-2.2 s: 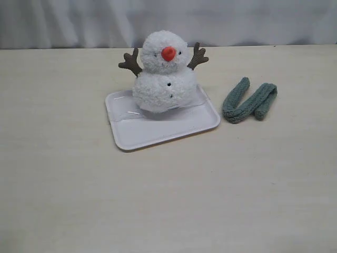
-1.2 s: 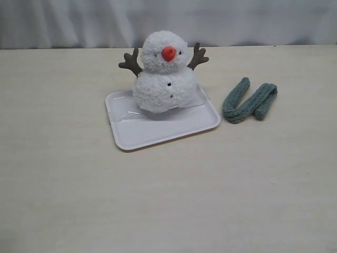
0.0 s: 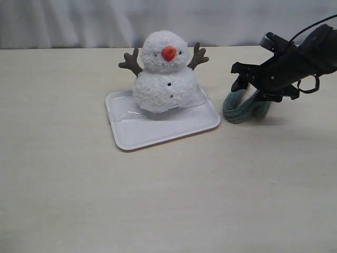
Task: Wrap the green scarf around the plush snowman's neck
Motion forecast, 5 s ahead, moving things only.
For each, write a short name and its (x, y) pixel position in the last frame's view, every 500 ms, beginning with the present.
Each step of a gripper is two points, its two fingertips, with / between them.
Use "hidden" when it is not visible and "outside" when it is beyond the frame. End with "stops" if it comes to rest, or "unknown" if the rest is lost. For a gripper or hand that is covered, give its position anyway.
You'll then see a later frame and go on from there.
green knitted scarf: (250, 102) (250, 102) (250, 102) (250, 103) (251, 103) (250, 103) (250, 103) (251, 104) (254, 106) (236, 85) (201, 55)
right gripper: (232, 91)/(256, 101) (237, 97)/(261, 106) (241, 102)/(260, 110) (249, 95)/(252, 98) (245, 92)/(258, 93) (238, 108)/(264, 108) (240, 110)/(263, 111) (246, 112)/(261, 114) (256, 120)/(262, 122) (238, 68)/(244, 70) (200, 3)/(207, 5)

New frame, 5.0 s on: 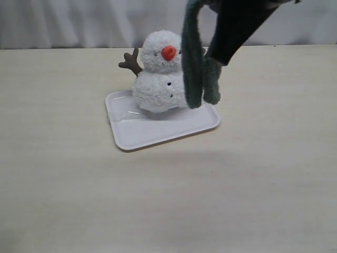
green knitted scarf: (201, 55) (133, 67) (143, 65) (153, 62) (150, 67) (152, 70) (156, 71) (159, 72) (159, 71) (161, 68) (164, 64)
right gripper: (200, 3)/(207, 5) (143, 8)/(152, 12) (145, 17)/(153, 19) (146, 25)/(154, 27) (152, 28)/(158, 32) (156, 29)/(165, 34) (160, 28)/(174, 35) (164, 32)/(182, 39) (178, 65)/(191, 62) (187, 57)/(195, 57) (190, 48)/(198, 48)

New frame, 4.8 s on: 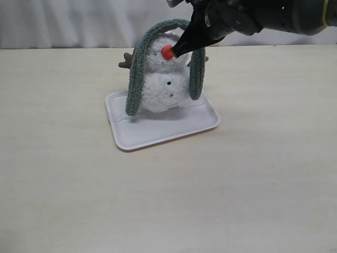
right gripper: (191, 46)/(199, 46) (190, 51)/(197, 51) (189, 56)/(201, 53) (192, 56)/(207, 52) (200, 49)/(214, 45) (207, 42)/(222, 38) (187, 28)/(202, 26) (169, 30)/(185, 25) (166, 42)/(176, 36) stops

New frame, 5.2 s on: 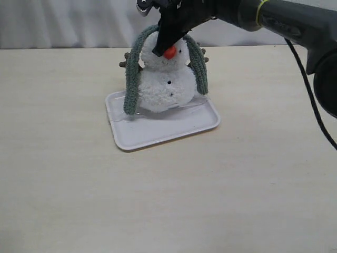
green knitted scarf: (165, 67) (166, 68) (166, 68) (165, 68) (165, 68) (165, 68) (164, 70) (163, 72) (163, 73) (164, 75) (165, 78)
right gripper: (164, 40)/(174, 36) (171, 43)/(180, 38) (172, 39)/(185, 35) (190, 51)/(198, 44) (196, 67)/(202, 58) (193, 73)/(199, 68) (196, 80)/(199, 77) (196, 88)/(199, 85) (195, 91)/(198, 89) (196, 96)/(199, 94) (198, 104)/(202, 102)

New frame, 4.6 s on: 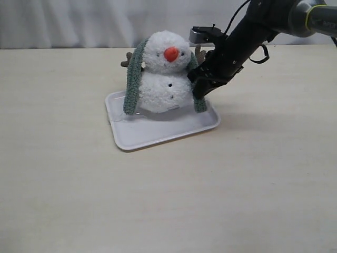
white plush snowman: (166, 74) (167, 76) (166, 75) (166, 74) (165, 73) (164, 77) (166, 80) stops
right gripper: (196, 98)/(200, 95) (199, 106)/(202, 103) (192, 85)/(195, 83) (182, 57)/(185, 55) (172, 28)/(176, 27) (168, 48)/(172, 47) (171, 61)/(175, 59) (171, 65)/(175, 64) (171, 66)/(175, 64) stops
left gripper: outside outside outside outside outside outside outside outside (95, 66)/(68, 52) (123, 86)/(100, 68) (145, 95)/(124, 75)

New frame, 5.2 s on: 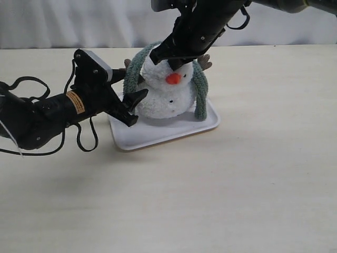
green knitted scarf: (165, 79) (164, 82) (164, 85) (165, 87) (170, 91) (171, 91) (171, 91) (171, 90) (172, 90) (171, 93) (172, 105)
white plush snowman: (166, 83) (167, 83) (167, 83) (167, 83) (169, 84) (171, 83) (171, 83) (171, 83) (172, 84) (172, 87) (172, 92)
right gripper: (172, 70)/(176, 68) (173, 70)/(177, 69) (174, 71)/(177, 69) (175, 72)/(178, 70) (174, 74)/(181, 71) (172, 73)/(191, 64) (185, 67)/(201, 59) (193, 106)/(210, 107) (200, 115)/(209, 113) (195, 124)/(200, 124) (189, 120)/(194, 120)
left gripper: (147, 92)/(127, 73) (143, 98)/(129, 85) (139, 105)/(131, 97) (140, 110)/(136, 106) (155, 112)/(152, 109) (156, 112)/(152, 109) (156, 112)/(152, 109) (156, 111)/(153, 108) (157, 109)/(153, 105) (155, 111)/(151, 108) (168, 128)/(164, 124)

